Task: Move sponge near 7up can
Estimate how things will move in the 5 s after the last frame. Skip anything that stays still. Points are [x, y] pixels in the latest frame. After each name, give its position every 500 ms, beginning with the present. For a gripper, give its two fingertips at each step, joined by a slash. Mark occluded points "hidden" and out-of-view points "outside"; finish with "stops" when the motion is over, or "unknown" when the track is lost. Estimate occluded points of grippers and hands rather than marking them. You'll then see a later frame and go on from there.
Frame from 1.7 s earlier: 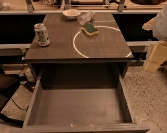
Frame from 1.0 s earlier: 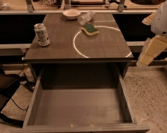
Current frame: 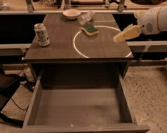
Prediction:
robot gripper with yellow fingers: [114, 40]/[135, 14] [110, 34]/[133, 9] [105, 28]/[131, 4] [101, 26]/[125, 7] [96, 24]/[119, 10] [94, 24]/[115, 12] [92, 26]/[110, 15] [88, 29]/[106, 18] [84, 32]/[101, 21] [80, 35]/[96, 23] [78, 36]/[92, 25]

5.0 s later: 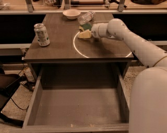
green and yellow sponge: [87, 29] [83, 30] [82, 31] [82, 31] [83, 26] [85, 19] [84, 22] [79, 30] [70, 37] [61, 44] [58, 47]
robot gripper with yellow fingers: [78, 36]/[92, 25] [79, 35]/[88, 27] [79, 34]/[87, 27] [79, 34]/[87, 27] [81, 30]/[88, 22] [83, 25]/[91, 15] [82, 28]/[89, 18] [77, 36]/[83, 24] [69, 42]/[74, 31] [62, 49]/[64, 37] [59, 52]/[61, 40]

